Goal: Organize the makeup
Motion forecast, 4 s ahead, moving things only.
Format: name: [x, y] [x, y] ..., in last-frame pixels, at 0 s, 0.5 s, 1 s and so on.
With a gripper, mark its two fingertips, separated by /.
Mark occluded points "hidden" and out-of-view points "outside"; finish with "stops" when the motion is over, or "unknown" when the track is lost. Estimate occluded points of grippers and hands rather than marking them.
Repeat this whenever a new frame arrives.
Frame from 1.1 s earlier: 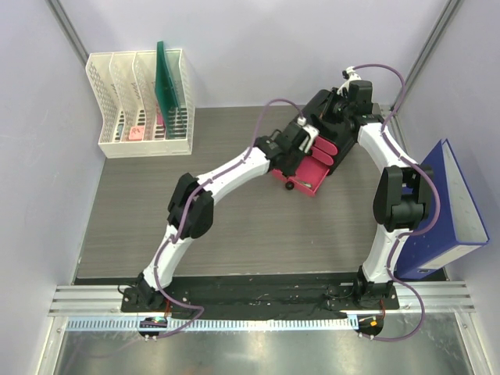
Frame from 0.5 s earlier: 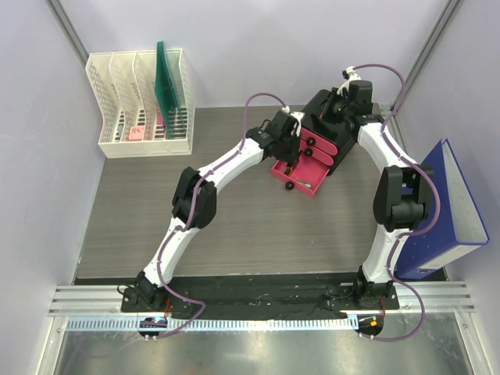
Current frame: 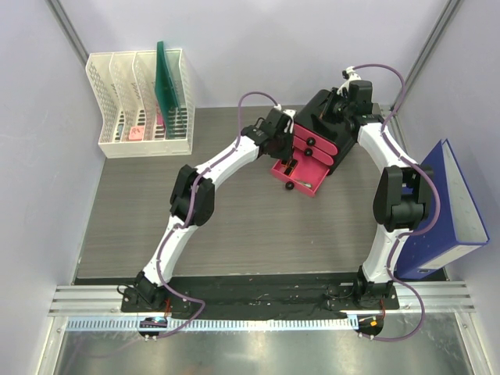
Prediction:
pink drawer with black knob: [302, 173] [302, 173] [302, 173] [302, 171] [305, 168] [309, 161] [312, 157] stops
black and gold lipstick: [284, 162] [283, 166] [284, 165] [285, 164] [288, 161] [293, 155] hidden hidden hidden
black and gold lipstick: [291, 167] [291, 167] [292, 168] [293, 167] [295, 163] [300, 157] hidden hidden hidden
robot's left gripper: [289, 158]/[292, 158] [279, 158]/[295, 161] [283, 168]/[283, 168] [279, 192]/[279, 192] [290, 187]/[290, 187] [299, 174]/[299, 174] [306, 165]/[306, 165] [291, 154]/[293, 152] [244, 140]/[268, 139]
robot's right gripper: [313, 117]/[313, 117] [312, 117]/[312, 117] [312, 117]/[312, 117] [312, 117]/[312, 117] [312, 117]/[312, 117] [311, 117]/[311, 117] [311, 117]/[311, 117] [312, 115]/[312, 115] [299, 121]/[300, 122]

